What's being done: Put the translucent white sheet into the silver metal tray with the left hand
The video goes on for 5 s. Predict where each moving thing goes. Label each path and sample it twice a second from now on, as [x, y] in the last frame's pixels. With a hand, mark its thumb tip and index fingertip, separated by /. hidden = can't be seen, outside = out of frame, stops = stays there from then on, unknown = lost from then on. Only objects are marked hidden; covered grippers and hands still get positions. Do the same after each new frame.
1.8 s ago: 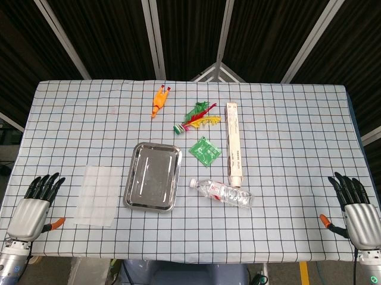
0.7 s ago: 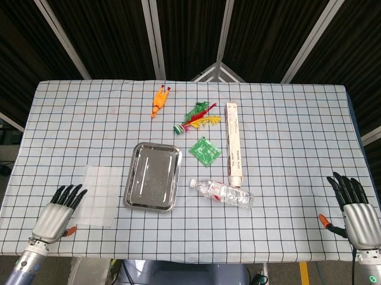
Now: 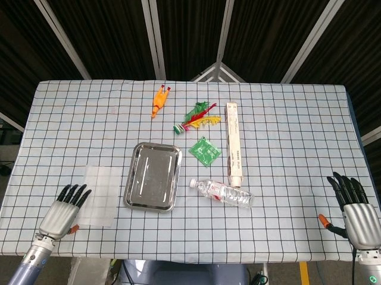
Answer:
translucent white sheet: [99, 195] [99, 195] [99, 195] [100, 193] [101, 192] [104, 188] [107, 184] [109, 182] [110, 180] [109, 173] [140, 161]
left robot hand: [79, 226]/[91, 189] [74, 225]/[87, 188] [73, 222]/[86, 186] [74, 223]/[89, 187] [78, 221]/[93, 186] [83, 217]/[98, 184] [90, 213]/[104, 182] [95, 209]/[103, 193] [98, 204]/[100, 200] [98, 188]/[98, 187] [132, 152]/[133, 150]

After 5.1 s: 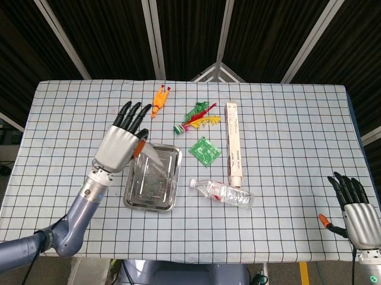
translucent white sheet: [151, 158] [155, 166] [146, 177] [147, 178] [147, 178] [147, 178] [158, 177] [154, 177] stops
left robot hand: [144, 141]/[145, 138] [142, 176]/[143, 173] [133, 195]/[135, 192] [132, 197]/[138, 191] [129, 198]/[139, 190] [129, 198]/[140, 189] [146, 197]/[158, 188] [132, 199]/[147, 188] [119, 199]/[145, 180] [114, 199]/[135, 182] [124, 201]/[145, 183]

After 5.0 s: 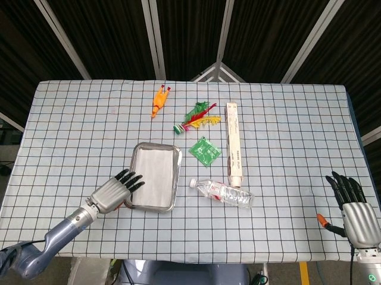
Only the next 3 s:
left robot hand: [124, 201]/[145, 183] [135, 201]/[155, 181] [141, 202]/[160, 184] [141, 204]/[159, 188] [140, 204]/[158, 188] [143, 204]/[163, 188] [143, 197]/[164, 178]

